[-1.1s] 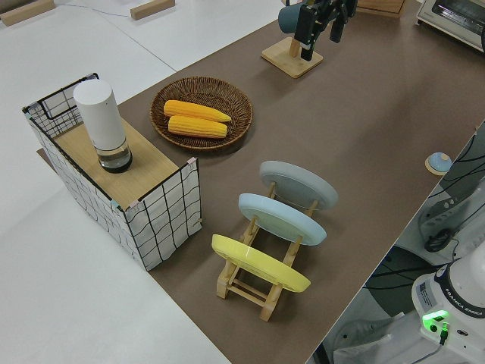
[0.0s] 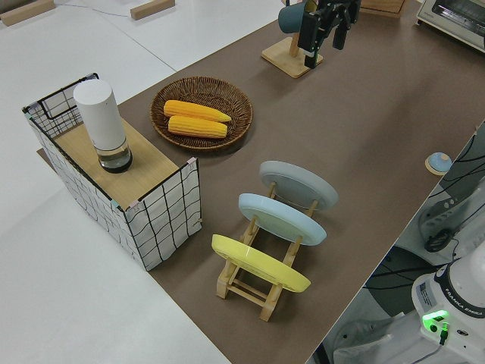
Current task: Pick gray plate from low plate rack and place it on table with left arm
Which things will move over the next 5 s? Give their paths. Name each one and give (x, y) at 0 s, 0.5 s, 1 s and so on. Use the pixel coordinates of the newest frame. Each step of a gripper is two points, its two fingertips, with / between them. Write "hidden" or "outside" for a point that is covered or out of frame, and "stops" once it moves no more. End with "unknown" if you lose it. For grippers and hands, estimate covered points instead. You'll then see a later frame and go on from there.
gray plate: (299, 186) (299, 186) (299, 186) (299, 186) (299, 186) (299, 185) (300, 183) (301, 182) (301, 175) (309, 157) (320, 144)
black robot gripper: (310, 67)/(338, 49) (306, 97)/(331, 76) (302, 127)/(324, 104) (294, 147)/(316, 125) (286, 167)/(307, 146) (285, 176)/(302, 159) (287, 176)/(298, 165) (289, 177)/(294, 172) (290, 170)/(294, 165) (296, 152)/(300, 148) (305, 140)/(309, 135)

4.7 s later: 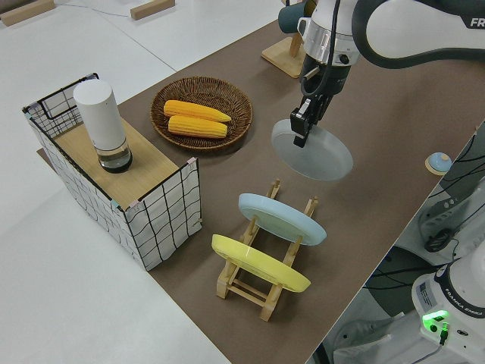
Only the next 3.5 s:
gray plate: (312, 150) (324, 140) (336, 130) (343, 127) (341, 137) (340, 146) (339, 151) (339, 151)
black robot gripper: (299, 146)/(302, 141) (309, 137)/(312, 133) (318, 129)/(322, 124) (324, 126)/(328, 121) (322, 135)/(327, 128) (319, 144)/(326, 136) (310, 140)/(323, 128) (294, 126)/(319, 108)

